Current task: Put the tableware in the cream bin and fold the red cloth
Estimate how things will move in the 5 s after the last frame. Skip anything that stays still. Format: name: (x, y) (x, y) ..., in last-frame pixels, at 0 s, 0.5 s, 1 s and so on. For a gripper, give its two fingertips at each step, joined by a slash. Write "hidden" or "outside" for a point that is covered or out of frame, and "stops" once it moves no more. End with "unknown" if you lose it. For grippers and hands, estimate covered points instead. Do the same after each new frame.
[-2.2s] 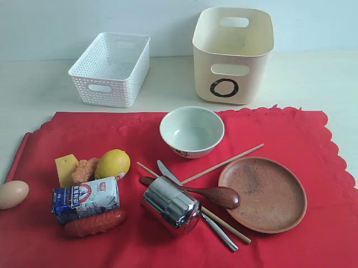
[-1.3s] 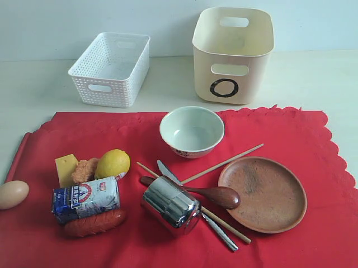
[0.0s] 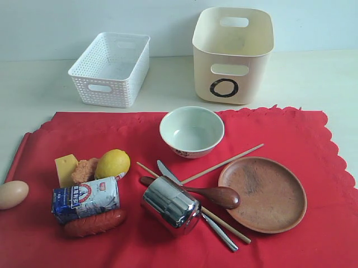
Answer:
blue and white milk carton: (86, 199) (86, 199) (86, 199) (86, 199) (86, 199) (86, 199) (86, 199) (86, 199) (85, 199) (63, 201) (63, 201)
robot's right gripper: outside outside outside (255, 140)/(255, 140) (140, 130)/(140, 130) (78, 180)/(95, 157) (59, 228)/(78, 179) (64, 228)/(79, 179) (64, 213)/(71, 186) (59, 176)/(59, 175) (67, 171)/(67, 171)

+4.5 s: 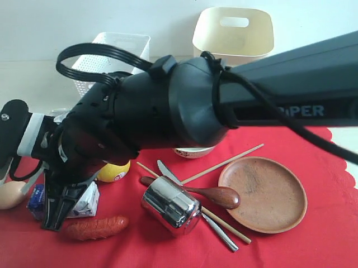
blue and white milk carton: (63, 201) (63, 201) (63, 201) (63, 200) (61, 191) (63, 147) (79, 76) (106, 49) (128, 46) (119, 60) hidden
robot's right gripper: (59, 176)/(59, 175) (67, 171)/(67, 171) (56, 197)/(69, 173) (56, 217)/(76, 182) (57, 210)/(71, 184) (45, 170)/(63, 144) (66, 72)/(88, 58) (105, 55)/(127, 53) (112, 55)/(133, 53) (91, 42)/(125, 39) (86, 66)/(124, 58)

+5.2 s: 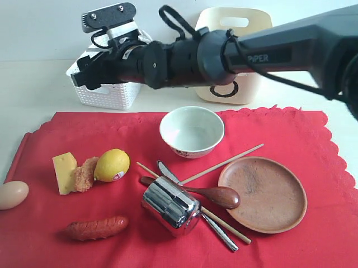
yellow lemon: (112, 165) (112, 165) (112, 165) hidden (106, 164) (101, 161) (81, 94) (95, 63) (112, 59) (109, 80) hidden
robot's right gripper: (81, 71)/(118, 57) (99, 126)/(124, 95) (100, 161)/(119, 127) (101, 185)/(112, 148) (106, 188)/(113, 153) (104, 179)/(110, 151) (76, 112)/(96, 89) (78, 80)/(103, 64) (100, 67)/(128, 60) (96, 57)/(129, 52) (92, 66)/(129, 58)

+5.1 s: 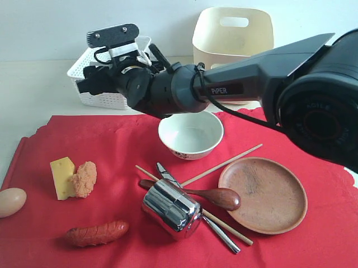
robot's right gripper: (90, 72)/(127, 62) (56, 81)/(92, 60) (72, 104)/(101, 77) (91, 126)/(119, 98) (81, 158)/(106, 126) (66, 202)/(88, 164) (70, 199)/(88, 165) (70, 198)/(88, 166) (70, 198)/(88, 166) (68, 169)/(87, 137) (59, 141)/(84, 113)

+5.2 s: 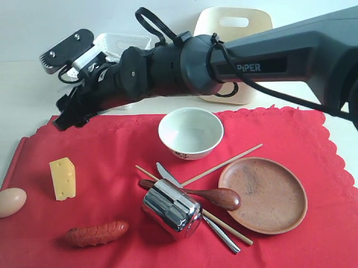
robot's right gripper: (63, 111)/(92, 88) (77, 58)/(111, 47) (88, 56)/(121, 47) (92, 53)/(125, 48) (93, 54)/(131, 50) (65, 79)/(101, 59) (44, 139)/(78, 111) (35, 179)/(69, 148) (42, 193)/(74, 162) (49, 187)/(69, 166) (48, 184)/(67, 165)

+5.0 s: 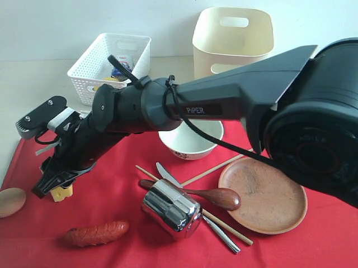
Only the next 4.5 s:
yellow cheese wedge: (60, 182) (57, 182) (57, 182) (57, 182) (55, 180) (52, 177) (46, 173) (37, 166) (38, 141) (44, 88)
robot's right gripper: (48, 184)/(67, 165) (50, 160)/(50, 159) (20, 185)/(44, 160) (23, 186)/(44, 160) (31, 194)/(50, 168) (21, 174)/(42, 147) (23, 181)/(52, 146) (39, 182)/(52, 164) (26, 168)/(41, 148) (42, 108)/(58, 92)

